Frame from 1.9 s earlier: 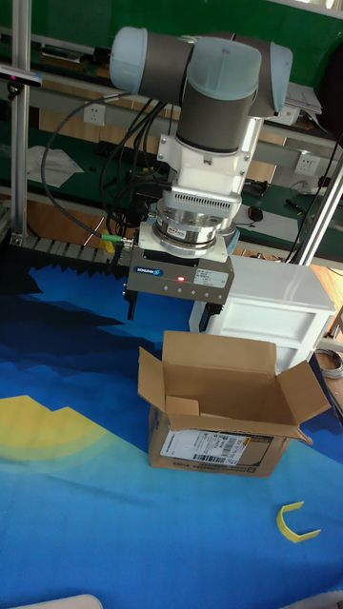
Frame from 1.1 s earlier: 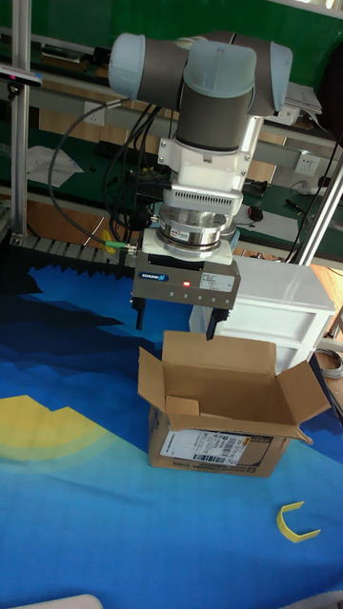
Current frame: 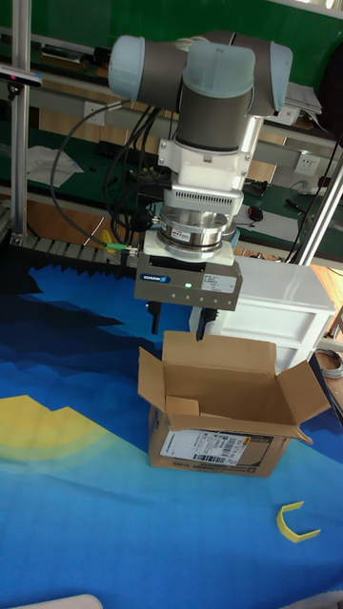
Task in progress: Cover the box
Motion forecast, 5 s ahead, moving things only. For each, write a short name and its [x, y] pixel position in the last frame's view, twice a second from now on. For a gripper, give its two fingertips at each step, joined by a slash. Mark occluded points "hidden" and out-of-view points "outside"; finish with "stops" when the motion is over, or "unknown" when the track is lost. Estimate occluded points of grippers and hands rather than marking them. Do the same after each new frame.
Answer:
brown cardboard box: [225, 405] [225, 405] [225, 405] [225, 405] [225, 405] [225, 405] [225, 405] [227, 406] [228, 407] [230, 408] [233, 409]
black two-finger gripper: [155, 333]/[199, 340] [165, 335]/[188, 338] [170, 336]/[182, 337] [169, 334]/[177, 336] [163, 332]/[171, 334] [151, 335]/[159, 336] [125, 347]/[132, 349] [128, 355]/[136, 357] [136, 360]/[145, 362] [155, 365]/[163, 367] [173, 370]/[181, 372]

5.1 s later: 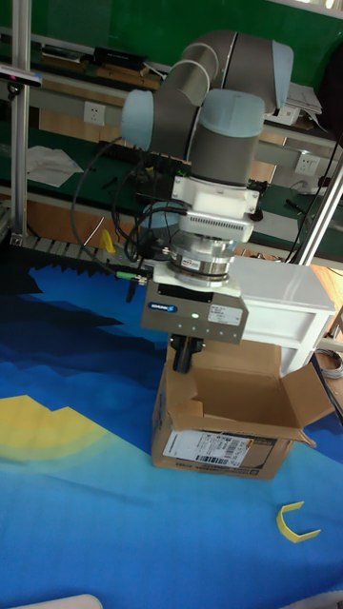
black two-finger gripper: [177, 371]/[184, 372] [181, 372]/[189, 373] [182, 374]/[190, 375] [183, 376]/[190, 377] [183, 375]/[190, 376] [183, 373]/[190, 374] [183, 372]/[190, 373] [192, 362]/[199, 363] [204, 349]/[212, 350] [216, 336]/[224, 337] [193, 339]/[201, 340]

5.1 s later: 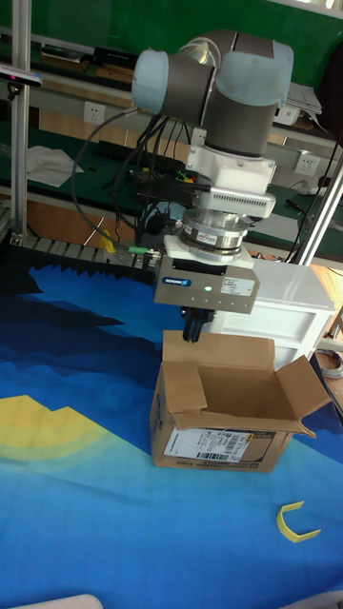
black two-finger gripper: [186, 341]/[195, 342] [180, 340]/[188, 341] [174, 339]/[182, 340] [188, 339]/[196, 340] [216, 338]/[224, 340] [244, 338]/[251, 339] [236, 339]/[243, 340] [210, 339]/[218, 340] stops

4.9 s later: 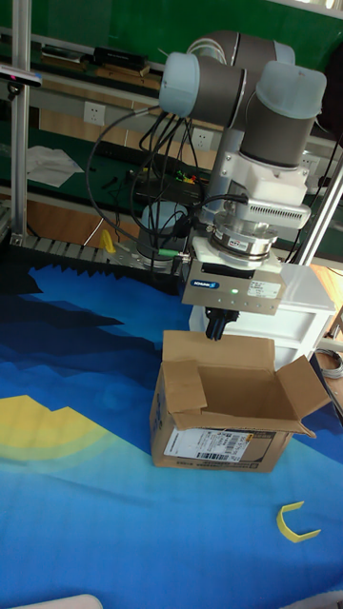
black two-finger gripper: [210, 338]/[217, 340] outside outside outside outside [324, 394]/[330, 397] [308, 394]/[314, 396] [282, 399]/[289, 401] [272, 407]/[279, 409] [273, 412]/[280, 413] [275, 417]/[282, 418]

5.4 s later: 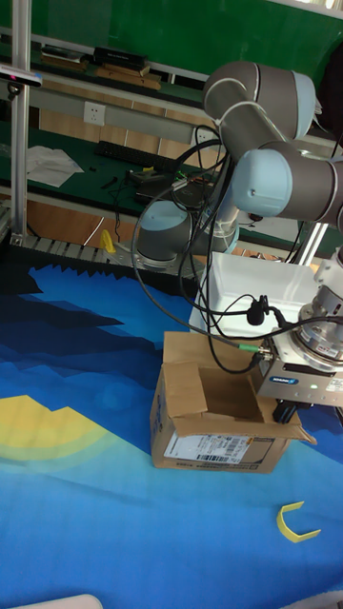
black two-finger gripper: [277, 421]/[284, 423] [280, 415]/[288, 416] [285, 412]/[293, 414] [295, 428]/[304, 429] [306, 443]/[315, 445] [306, 446]/[315, 447] [291, 429]/[300, 430] [276, 412]/[284, 413] [265, 400]/[272, 401] [259, 394]/[266, 395] [265, 399]/[272, 400]

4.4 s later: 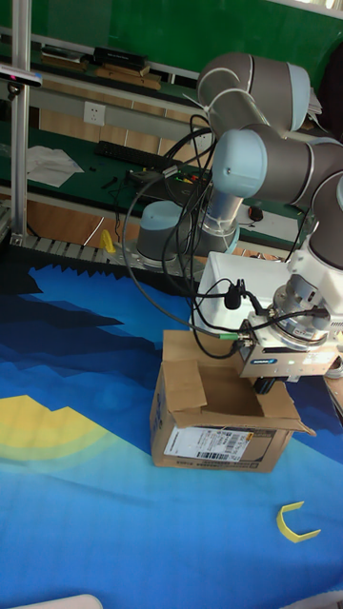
black two-finger gripper: [257, 393]/[264, 394] [264, 398]/[271, 399] [268, 404]/[275, 404] [268, 410]/[275, 410] [268, 416]/[275, 417] [263, 409]/[270, 409] [254, 392]/[262, 393] [242, 381]/[250, 382] [226, 379]/[235, 379] [210, 377]/[219, 377] [200, 375]/[210, 376]

